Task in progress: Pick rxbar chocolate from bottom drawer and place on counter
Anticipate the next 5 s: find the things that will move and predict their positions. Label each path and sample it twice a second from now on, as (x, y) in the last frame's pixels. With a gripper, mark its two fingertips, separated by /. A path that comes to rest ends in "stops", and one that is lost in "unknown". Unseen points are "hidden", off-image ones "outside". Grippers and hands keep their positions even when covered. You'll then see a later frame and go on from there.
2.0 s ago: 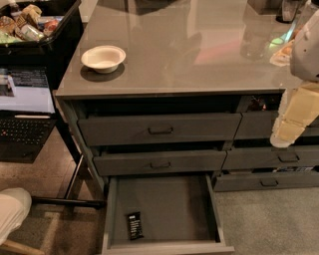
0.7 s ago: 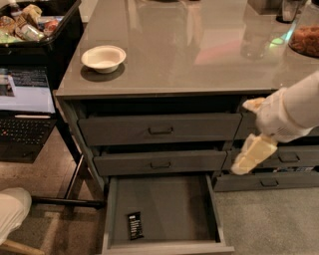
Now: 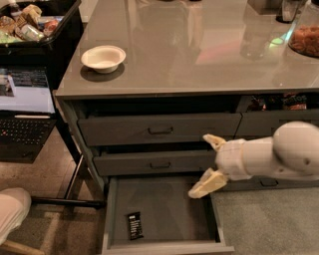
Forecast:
robot gripper: (204, 137)/(191, 195) (199, 133)/(184, 191) (192, 147)/(179, 202) (182, 164)/(171, 215) (170, 175)/(159, 222) (162, 184)/(151, 228) (160, 189)/(149, 233) (158, 189)/(147, 231) (153, 193)/(145, 231) (149, 197)/(142, 234) (143, 201)/(139, 240)

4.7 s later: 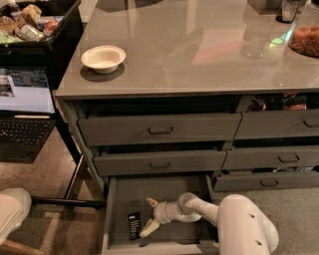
black rxbar chocolate bar: (135, 226) (135, 226) (135, 226) (135, 226) (135, 226) (135, 225) (135, 225) (138, 227) (144, 226) (151, 219) (159, 210)
robot gripper: (147, 199)/(141, 236) (141, 202)/(138, 242) (137, 205)/(136, 245) (135, 208)/(134, 246) (133, 209)/(132, 244) (132, 212)/(132, 240) (132, 216)/(133, 236) (133, 219)/(135, 239) (137, 218)/(141, 238) (145, 211)/(149, 232) (154, 202)/(159, 223)

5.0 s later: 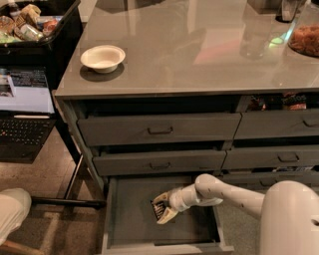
black rxbar chocolate bar: (159, 210) (171, 196) (178, 186) (184, 180) (189, 178) (194, 178) (197, 173) (197, 160) (196, 136) (185, 99) (177, 70)
robot gripper: (154, 202)/(159, 223) (164, 188)/(169, 210) (171, 178)/(176, 200) (176, 171)/(181, 193) (180, 168)/(187, 193) (185, 167)/(194, 195) (187, 162)/(197, 191) (188, 149)/(197, 179) (186, 125)/(197, 156) (175, 89)/(186, 120) (168, 60)/(179, 91)

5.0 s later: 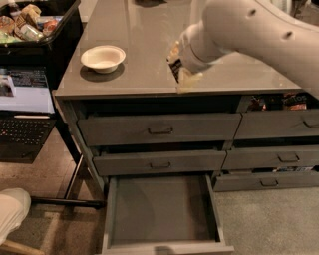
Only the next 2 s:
black rxbar chocolate bar: (177, 70) (178, 61) (178, 58) (178, 57) (177, 55)
robot gripper: (168, 60)/(179, 91) (170, 52)/(177, 81) (171, 49)/(175, 77) (172, 48)/(174, 75) (171, 44)/(172, 72)

